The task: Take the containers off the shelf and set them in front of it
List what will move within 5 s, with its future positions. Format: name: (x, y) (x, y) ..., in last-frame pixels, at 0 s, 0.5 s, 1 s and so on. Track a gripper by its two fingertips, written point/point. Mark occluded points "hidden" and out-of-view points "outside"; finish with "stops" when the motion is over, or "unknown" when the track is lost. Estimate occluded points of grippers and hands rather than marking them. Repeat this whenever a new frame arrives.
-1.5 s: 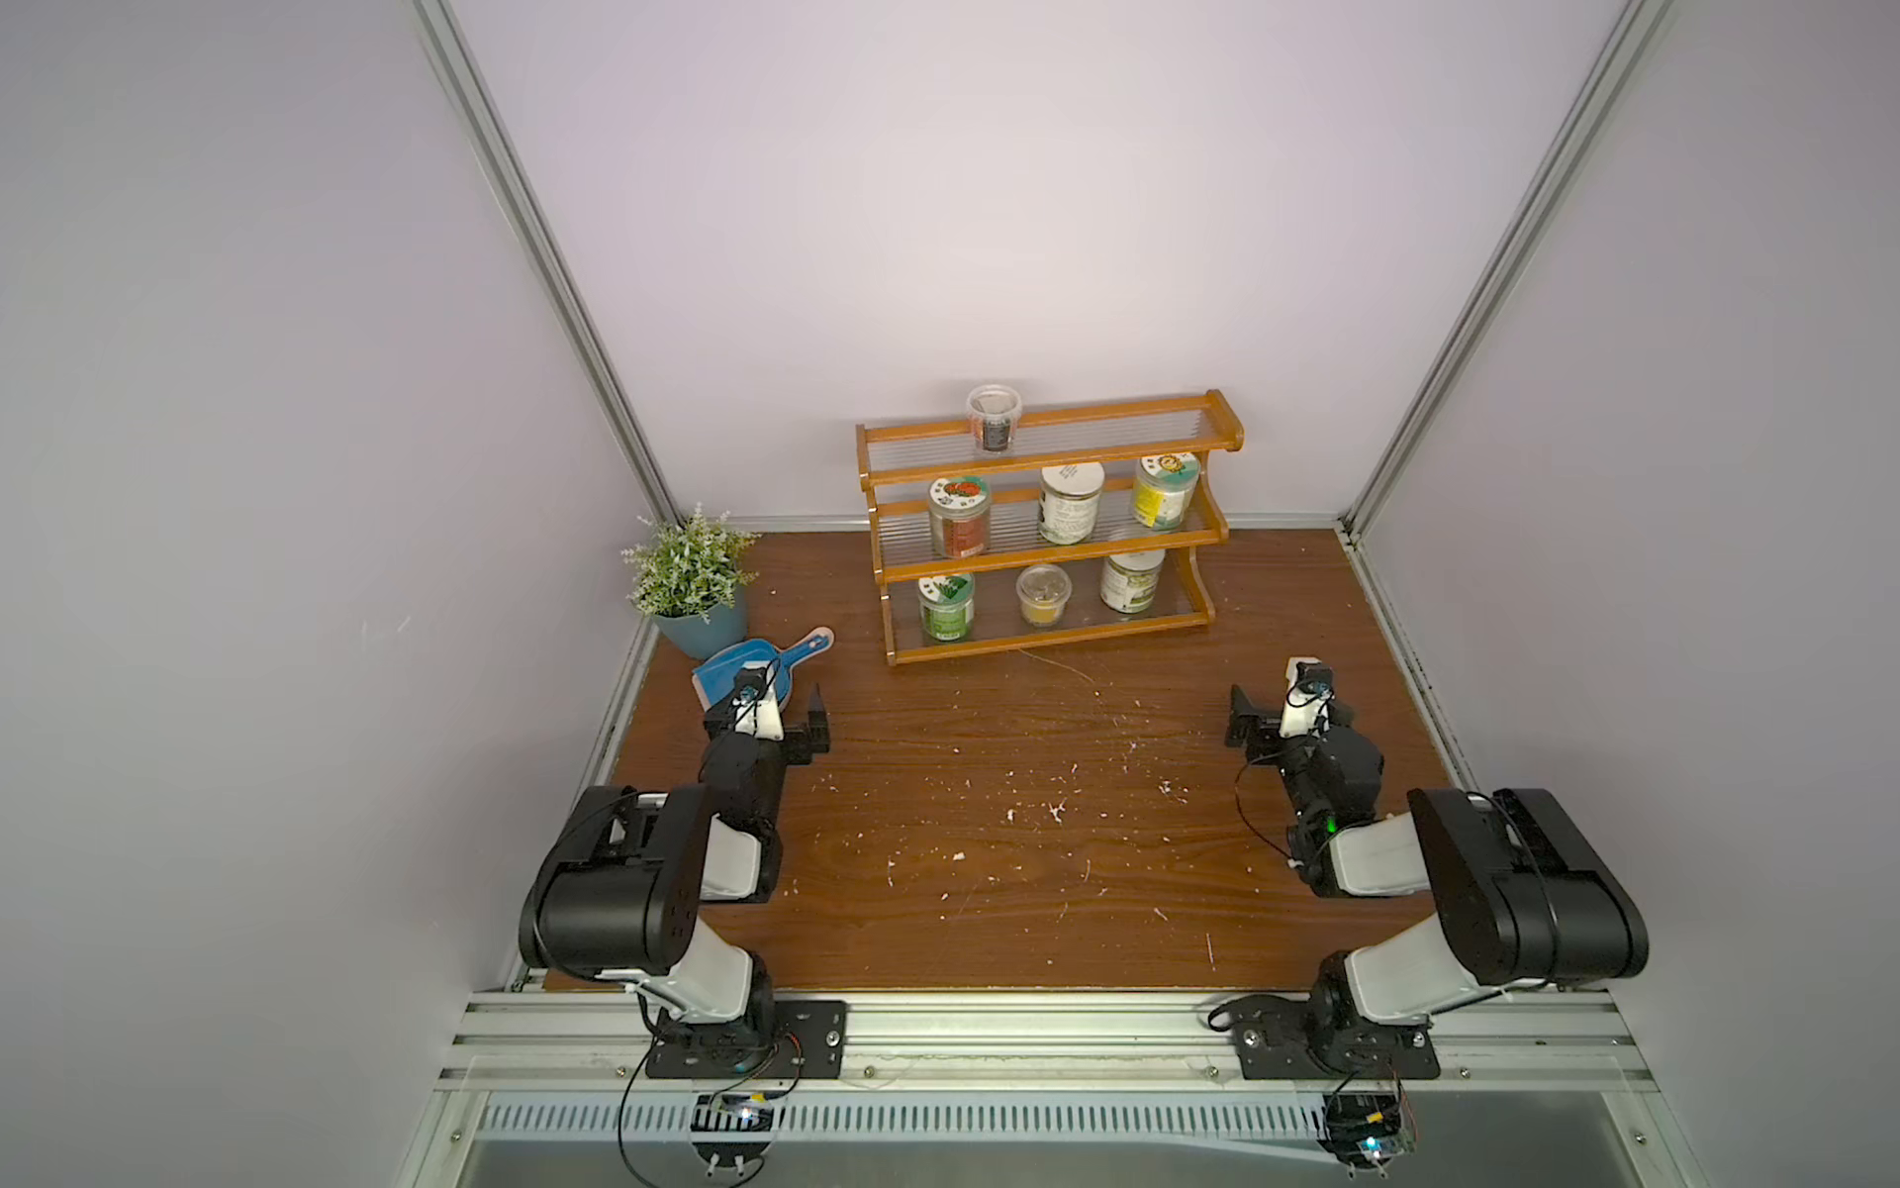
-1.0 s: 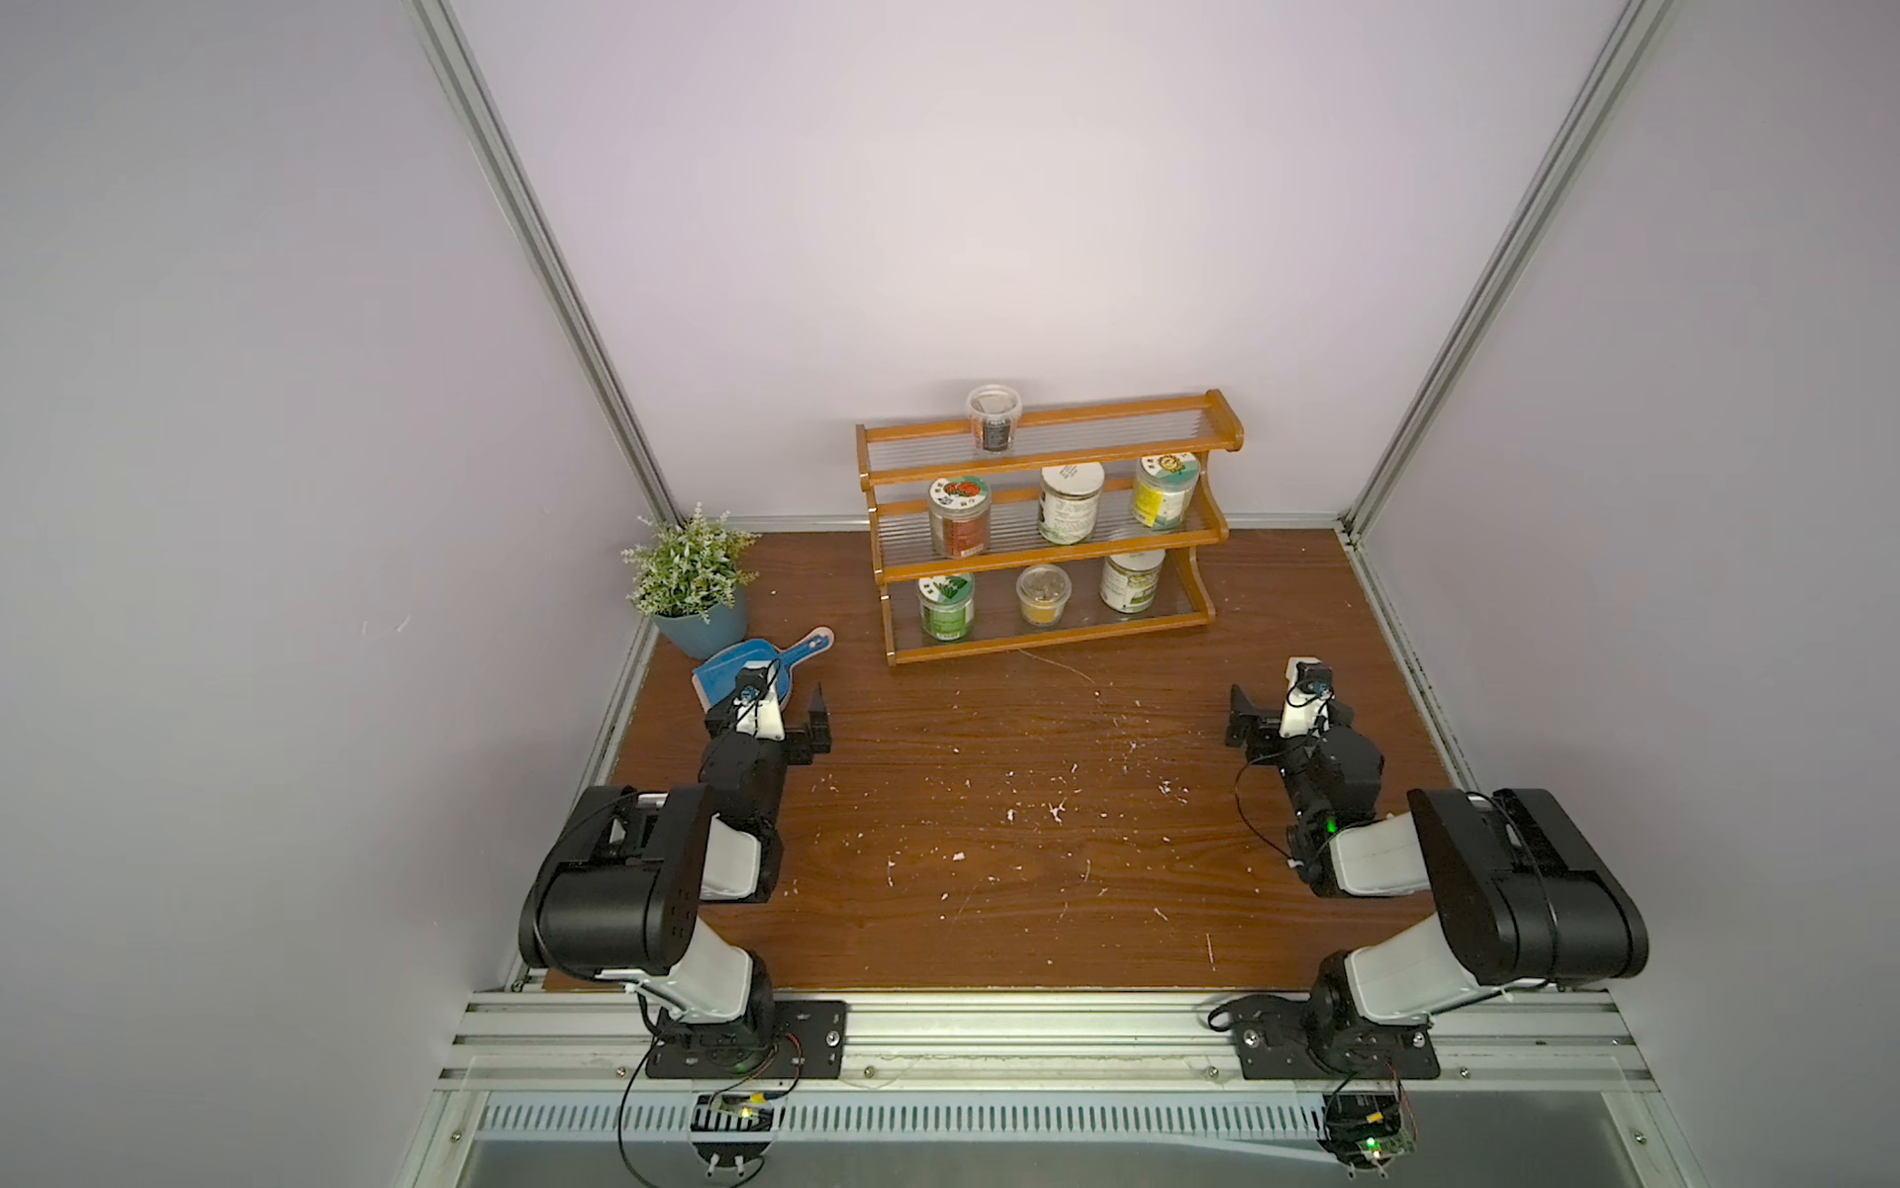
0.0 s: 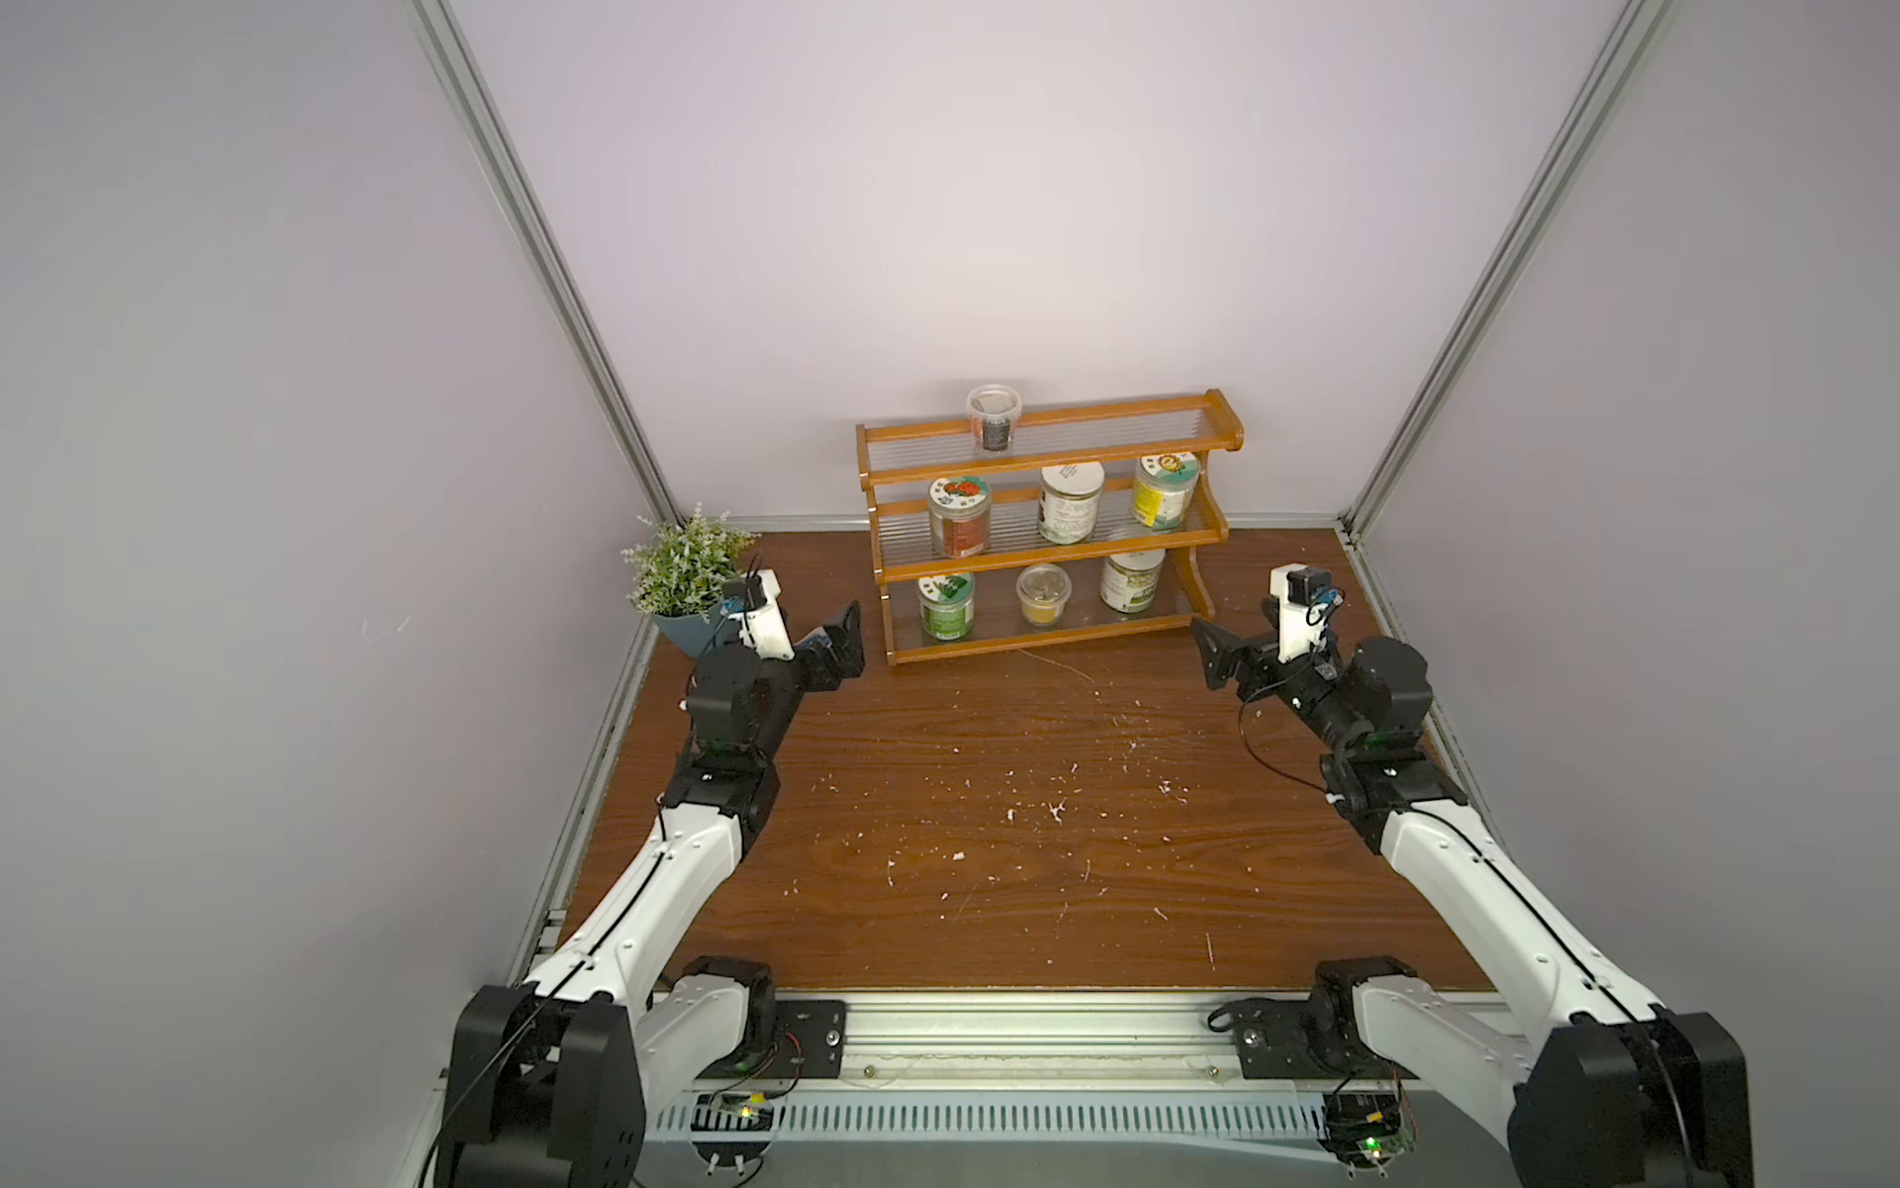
robot's left gripper: (786, 611)/(856, 605) (871, 495)/(938, 512) (923, 414)/(987, 440) (957, 410)/(1016, 435) (966, 408)/(1022, 431) (977, 405)/(1023, 425) (979, 404)/(1020, 424) (970, 371)/(1015, 394) (964, 399)/(1013, 424) (949, 376)/(1010, 399) (924, 363)/(986, 381)
robot's right gripper: (1194, 621)/(1262, 600) (1156, 626)/(1204, 591) (1142, 620)/(1184, 578) stops

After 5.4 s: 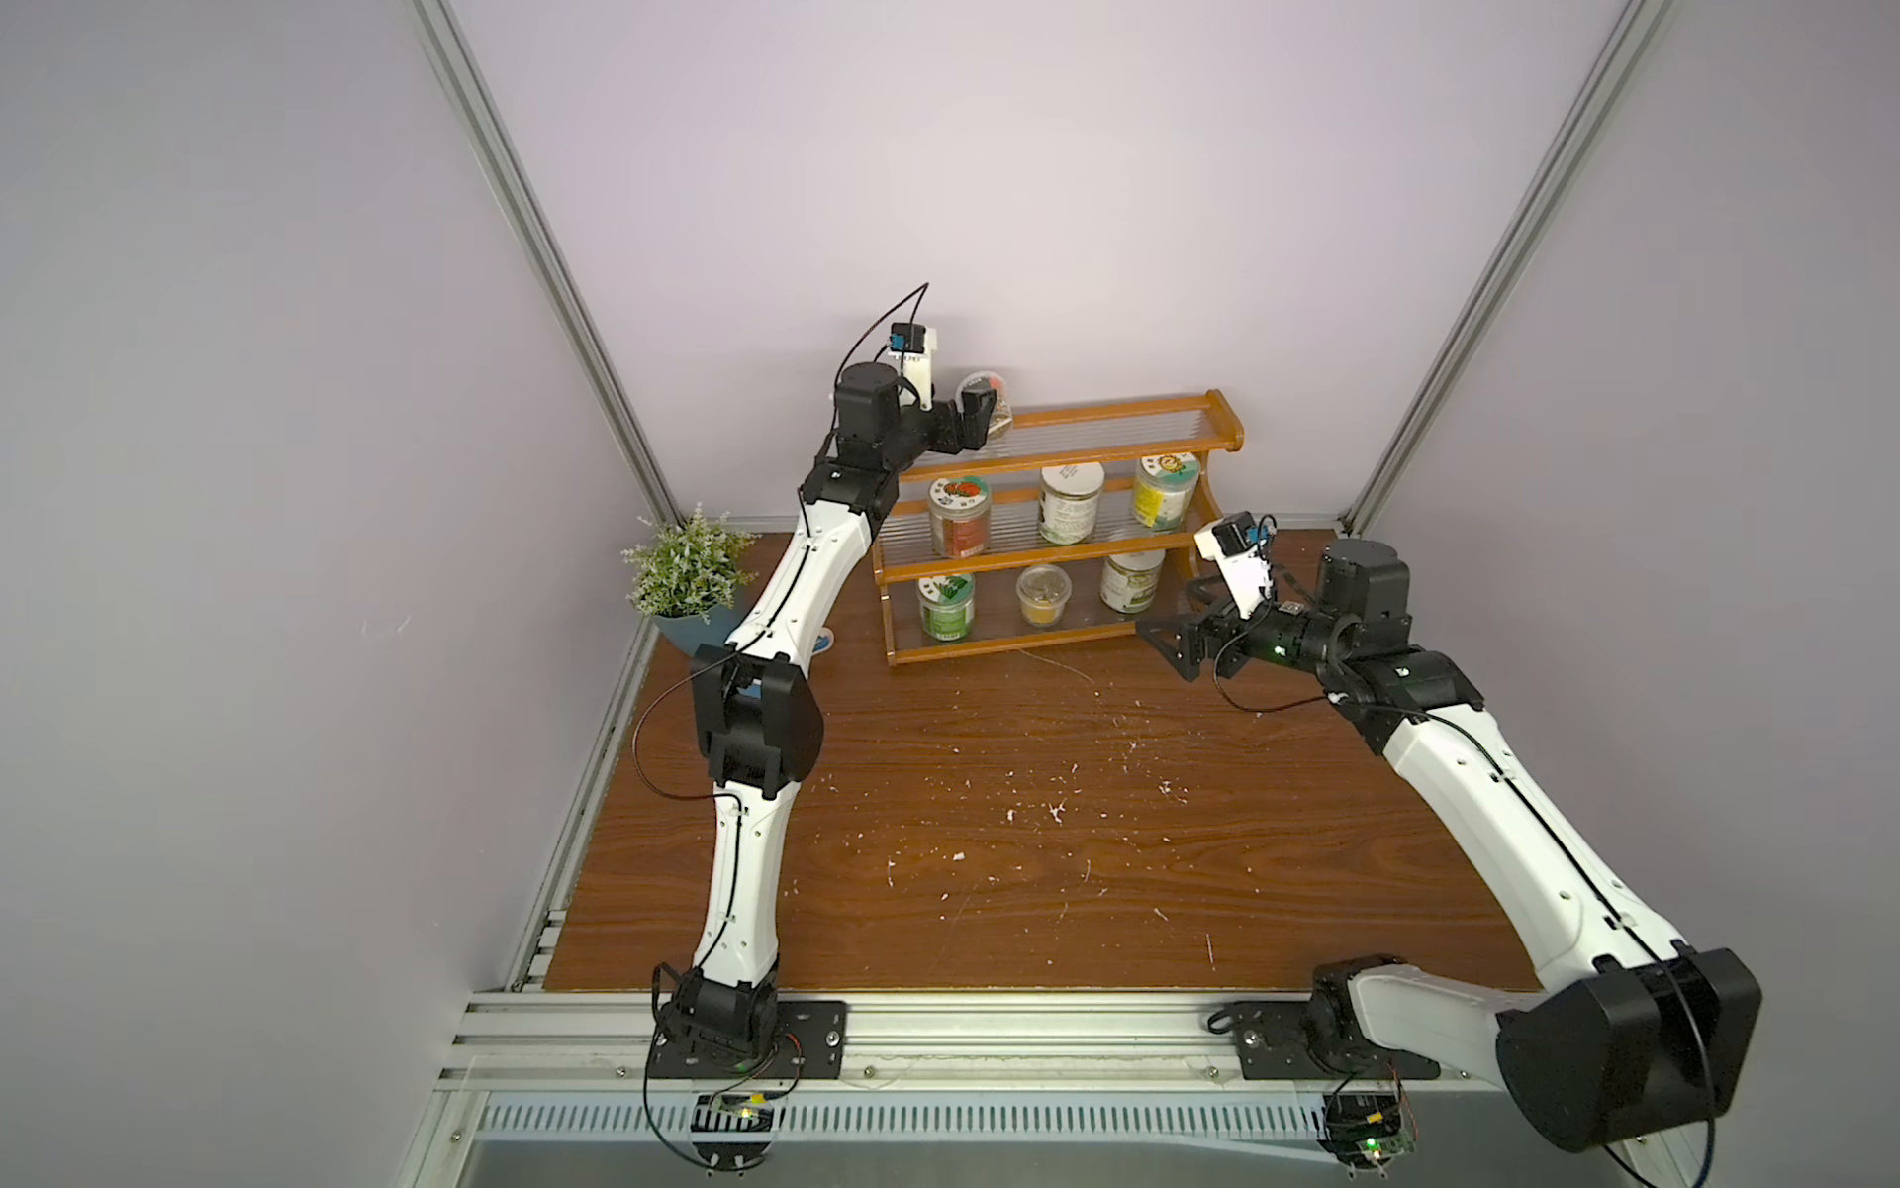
clear plastic tub with dark contents: (983, 407) (983, 405) (993, 402) (1005, 399) (1002, 396) (1001, 395) (997, 395) (992, 395) (990, 432) (1001, 529) (1012, 535)
robot's left gripper: (934, 386)/(994, 392) (942, 386)/(1002, 387) (952, 391)/(1010, 392) (966, 394)/(1017, 400) (980, 402)/(1027, 413) (987, 405)/(1022, 413) (990, 406)/(1022, 416) (988, 390)/(1021, 401) (960, 426)/(995, 443) (979, 539)/(1010, 563) (992, 546)/(1022, 574)
robot's right gripper: (1137, 623)/(1184, 582) (1138, 623)/(1185, 582) (1137, 622)/(1184, 584) (1137, 623)/(1183, 584) (1138, 622)/(1185, 584) (1139, 620)/(1186, 583) (1140, 619)/(1186, 582) (1143, 612)/(1190, 577) (1149, 577)/(1186, 551) (1077, 543)/(1089, 525) (1027, 546)/(1030, 541)

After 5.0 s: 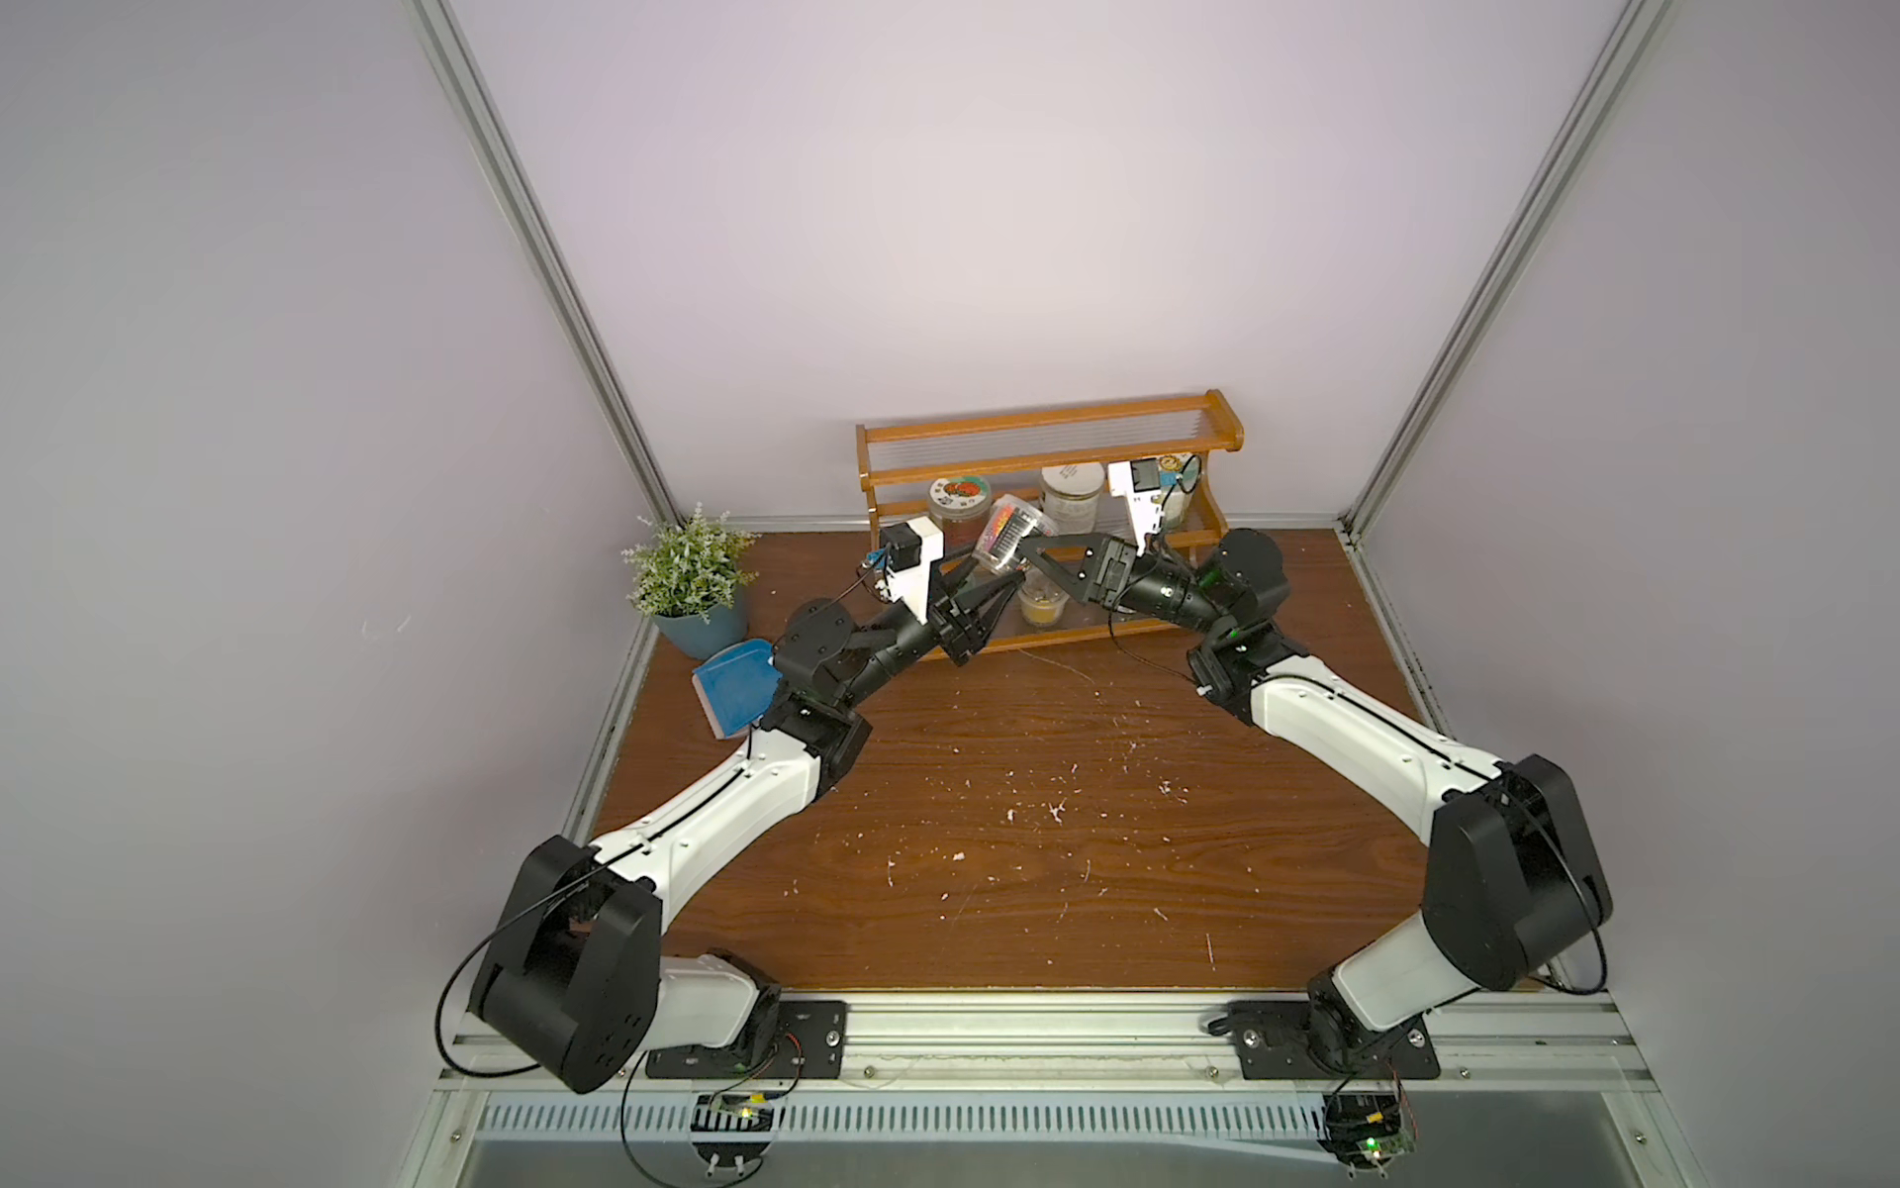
clear plastic tub with dark contents: (1012, 535) (1012, 541) (991, 601) (969, 661) (947, 722) stops
robot's left gripper: (992, 546)/(1022, 574) (999, 549)/(1028, 579) (990, 543)/(1036, 591) (917, 582)/(980, 623) (828, 630)/(903, 637) (817, 649)/(891, 651) (822, 653)/(896, 655) (830, 656)/(902, 658) stops
robot's right gripper: (1027, 546)/(1030, 541) (1021, 530)/(1015, 529) (1012, 544)/(1012, 537) (992, 626)/(1020, 596) (927, 731)/(960, 694) (925, 730)/(962, 690) (925, 737)/(966, 692) (941, 736)/(987, 678) (971, 573)/(1031, 540) (939, 535)/(996, 507) (930, 520)/(986, 494)

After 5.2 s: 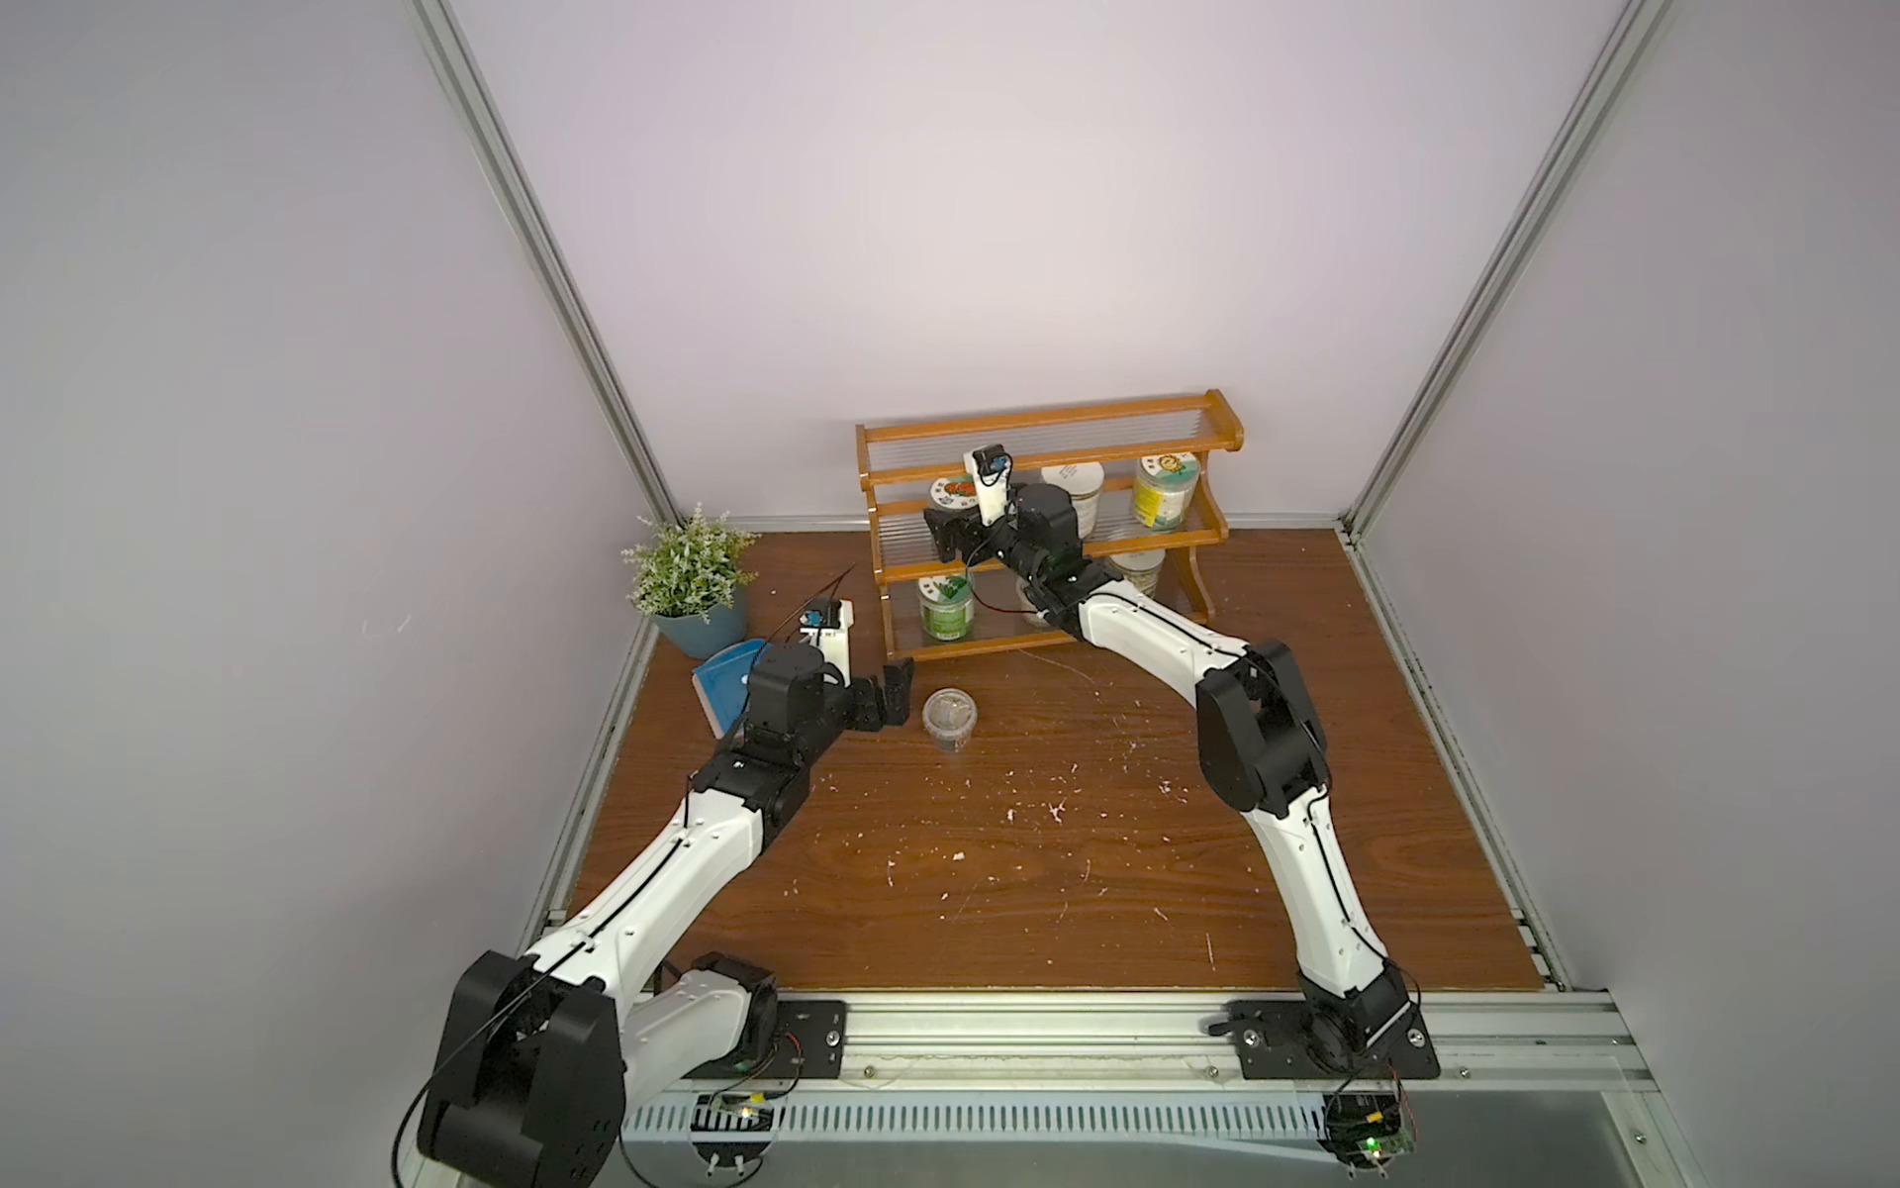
red-labelled jar: (959, 517) (965, 518) (980, 525) (977, 532) (971, 538) (992, 587) (1032, 682) (1042, 693) (1052, 705) stops
robot's left gripper: (840, 659)/(911, 663) (844, 658)/(913, 664) (844, 658)/(914, 663) (845, 654)/(915, 660) (846, 654)/(915, 660) (848, 654)/(917, 661) (851, 652)/(920, 658) (853, 651)/(921, 658) (856, 652)/(923, 659) (868, 648)/(933, 660) (891, 636)/(951, 655)
robot's right gripper: (926, 508)/(983, 483) (929, 501)/(980, 478) (947, 522)/(997, 495) (942, 529)/(991, 500) (931, 533)/(980, 503) (961, 581)/(1010, 545) (1012, 705)/(1060, 662) (1024, 709)/(1077, 675) (1023, 708)/(1076, 676) (1027, 703)/(1085, 668) (1055, 626)/(1116, 592)

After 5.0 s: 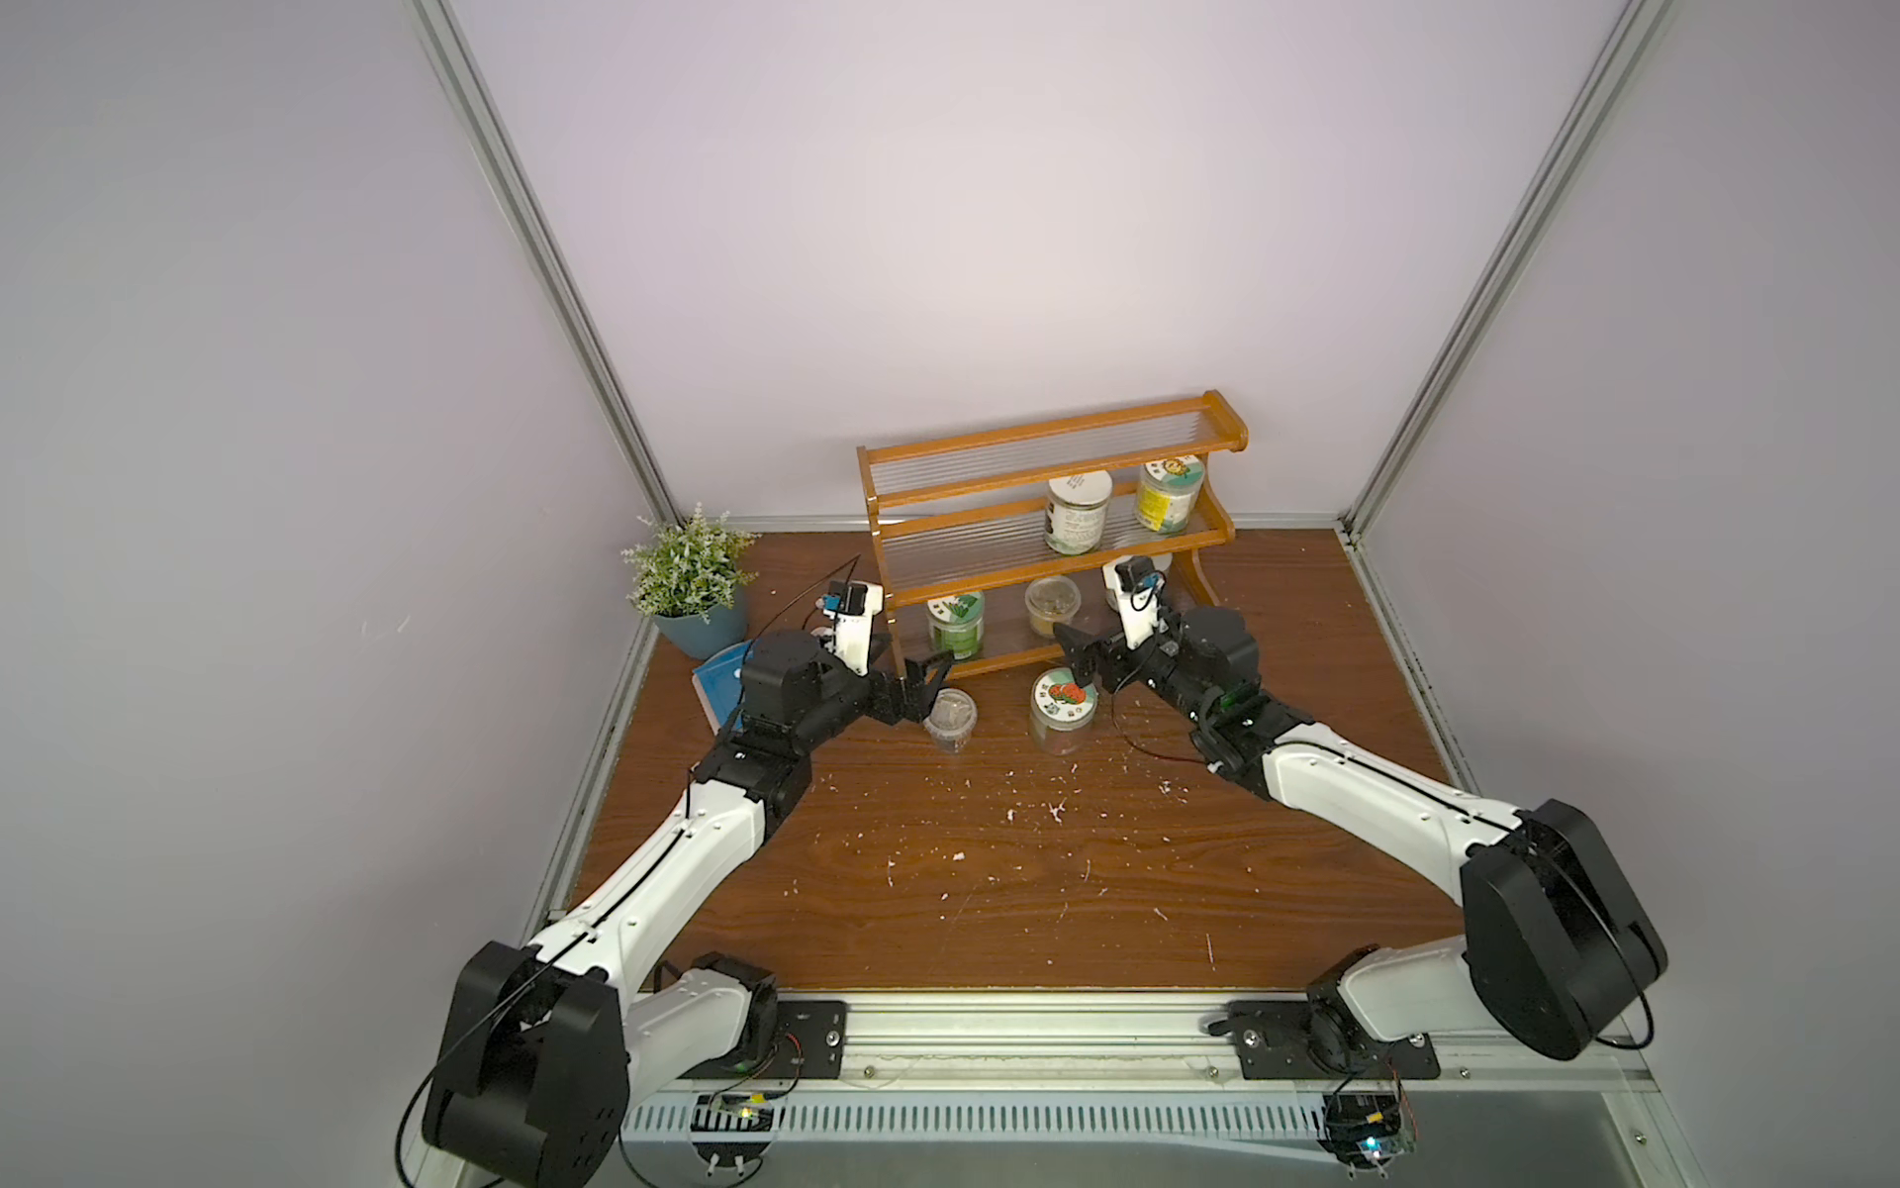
white-lidded jar: (1078, 511) (1078, 511) (1078, 511) (1076, 511) (1076, 512) (1079, 517) (1093, 547) (1124, 607) (1154, 668) (1171, 705) (1170, 705)
robot's right gripper: (1055, 626)/(1116, 592) (1068, 539)/(1130, 514) (1057, 512)/(1116, 491) (1046, 492)/(1101, 471) (1050, 500)/(1101, 477) (1050, 502)/(1101, 478) (1058, 531)/(1110, 502) (1100, 608)/(1158, 576) (1143, 706)/(1206, 688) stops

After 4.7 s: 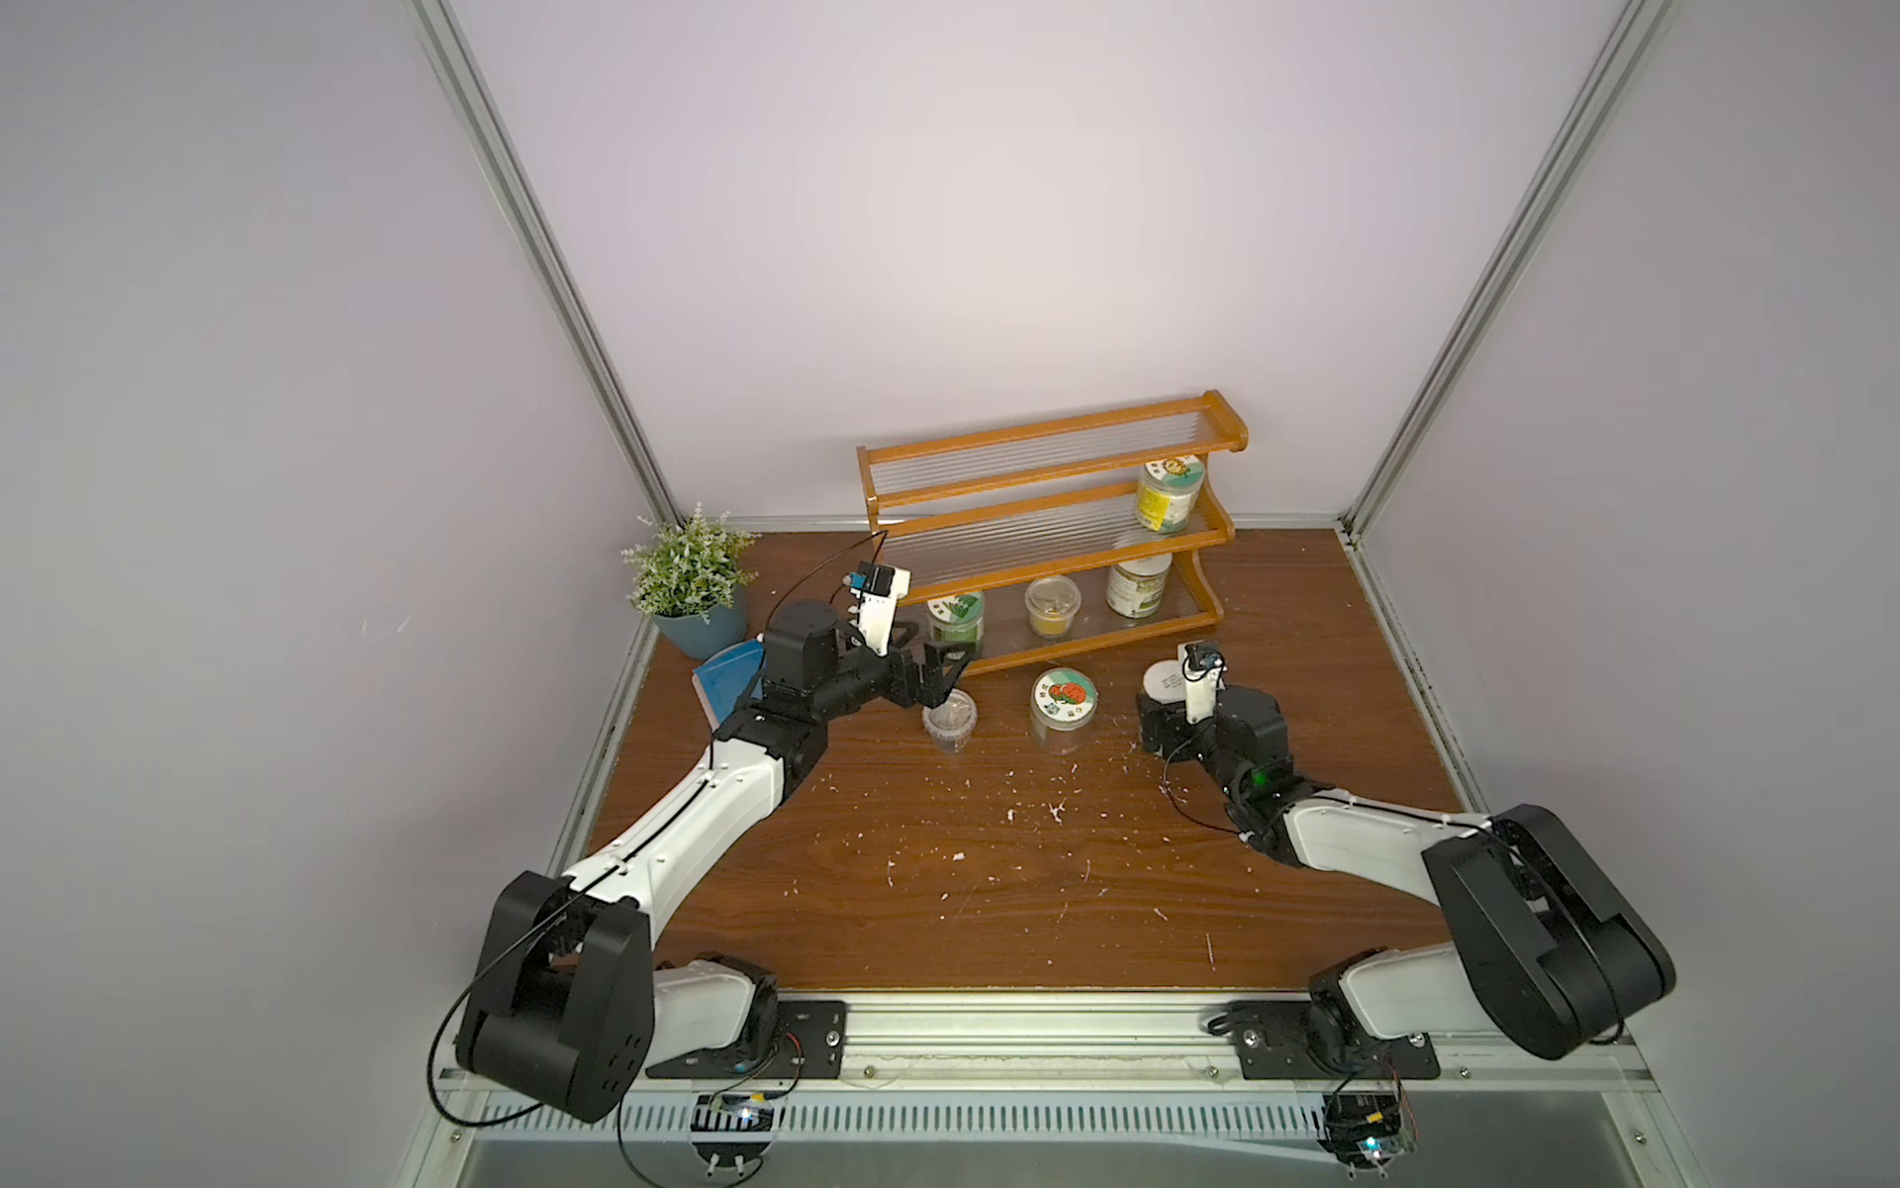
yellow-labelled jar: (1170, 493) (1170, 493) (1170, 493) (1170, 493) (1170, 493) (1170, 493) (1171, 491) (1173, 492) (1169, 494) (1159, 505) (1136, 549)
robot's right gripper: (1139, 697)/(1200, 684) (1140, 690)/(1202, 680) (1144, 681)/(1214, 672) (1161, 589)/(1233, 575) (1168, 521)/(1233, 508) (1153, 488)/(1214, 472) (1145, 470)/(1204, 453) (1143, 470)/(1194, 454) (1135, 482)/(1187, 463) (1126, 482)/(1178, 459) (1106, 544)/(1158, 511)

